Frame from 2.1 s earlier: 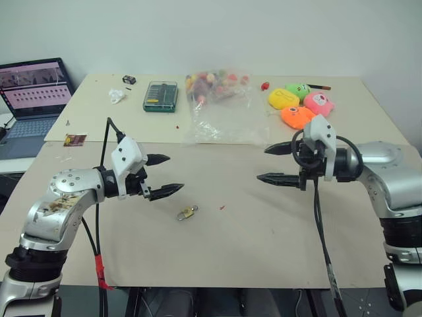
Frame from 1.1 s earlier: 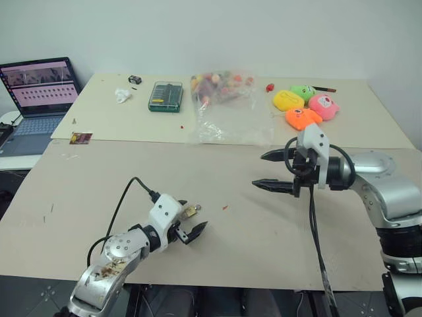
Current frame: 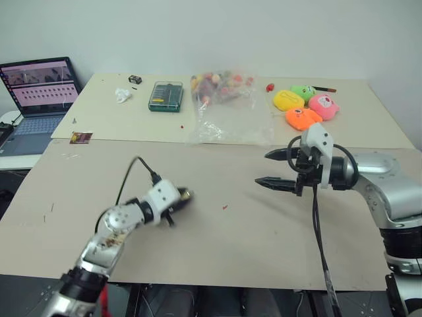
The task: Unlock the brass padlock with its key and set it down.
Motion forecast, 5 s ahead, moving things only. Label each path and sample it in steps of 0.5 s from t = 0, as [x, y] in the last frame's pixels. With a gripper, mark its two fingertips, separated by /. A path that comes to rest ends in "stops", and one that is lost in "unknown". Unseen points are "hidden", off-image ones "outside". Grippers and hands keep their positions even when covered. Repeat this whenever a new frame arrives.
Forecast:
brass padlock: [184, 196] [189, 184] [207, 195] [211, 193] [212, 192] [213, 192] [214, 192] [212, 184] [212, 179] [216, 181] [220, 186]
small metal key: [191, 193] [198, 180] [217, 192] [220, 190] [222, 189] [223, 189] [224, 188] [224, 181] [224, 176] [226, 178] [229, 184]
left gripper: [187, 189]/[192, 197] [195, 174]/[199, 184] [216, 185]/[218, 195] [219, 183]/[221, 193] [221, 182]/[222, 192] [222, 181]/[224, 192] [223, 182]/[226, 192] [222, 176]/[223, 183] [223, 170]/[223, 177] [225, 172]/[225, 180] [228, 174]/[229, 186]
right gripper: [264, 156]/[255, 180] [250, 169]/[243, 189] [231, 178]/[226, 196] [228, 191]/[227, 196] [225, 189]/[224, 194] [223, 184]/[221, 191] [222, 186]/[221, 188] [222, 179]/[221, 182] [222, 174]/[221, 176] [224, 176]/[223, 181] [227, 181]/[225, 192]

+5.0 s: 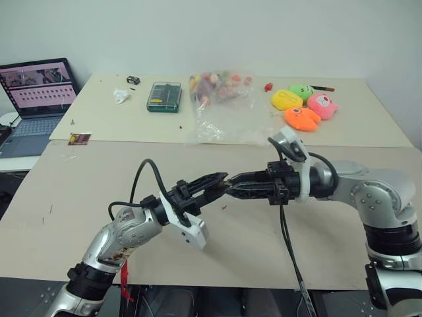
brass padlock: [220, 186] [217, 185] [212, 186] [215, 183] [216, 184] [216, 184] [217, 184] [226, 185] [233, 190] [235, 191] [237, 191]
small metal key: [229, 184] [227, 182] [222, 182] [225, 180] [227, 181] [227, 181] [231, 182] [241, 182] [248, 186] [249, 187] [251, 187]
left gripper: [228, 174]/[229, 186] [225, 174]/[227, 186] [220, 174]/[224, 186] [223, 172]/[226, 184] [226, 174]/[229, 188] [223, 174]/[227, 191] [212, 172]/[220, 202] [215, 180]/[220, 199] [220, 182]/[222, 188] [227, 190]/[228, 194] [232, 190]/[233, 192]
right gripper: [227, 181]/[225, 192] [226, 180]/[223, 195] [226, 178]/[222, 190] [218, 177]/[214, 191] [218, 180]/[216, 186] [218, 180]/[216, 187] [219, 182]/[217, 188] [229, 182]/[227, 189] [236, 186]/[234, 194] [238, 187]/[236, 195] [240, 186]/[238, 194]

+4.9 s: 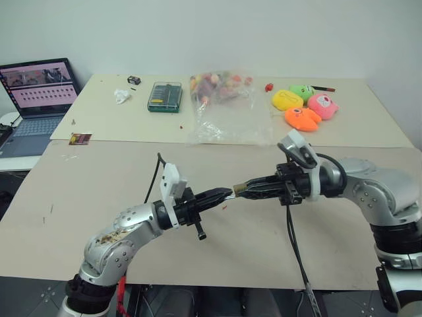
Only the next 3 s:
brass padlock: [235, 191] [243, 191] [243, 187] [241, 181] [249, 178] [237, 195] [231, 205]
small metal key: [250, 187] [256, 186] [256, 182] [255, 175] [261, 173] [248, 188] [241, 197]
left gripper: [231, 190]/[233, 192] [232, 190]/[233, 192] [234, 189]/[235, 192] [235, 189]/[236, 192] [209, 181]/[219, 196] [197, 177]/[211, 205] [194, 177]/[210, 210]
right gripper: [238, 186]/[236, 194] [245, 185]/[243, 192] [245, 181]/[243, 188] [243, 175]/[241, 182] [251, 173]/[249, 179] [239, 189]/[238, 194] [233, 199]/[231, 203]

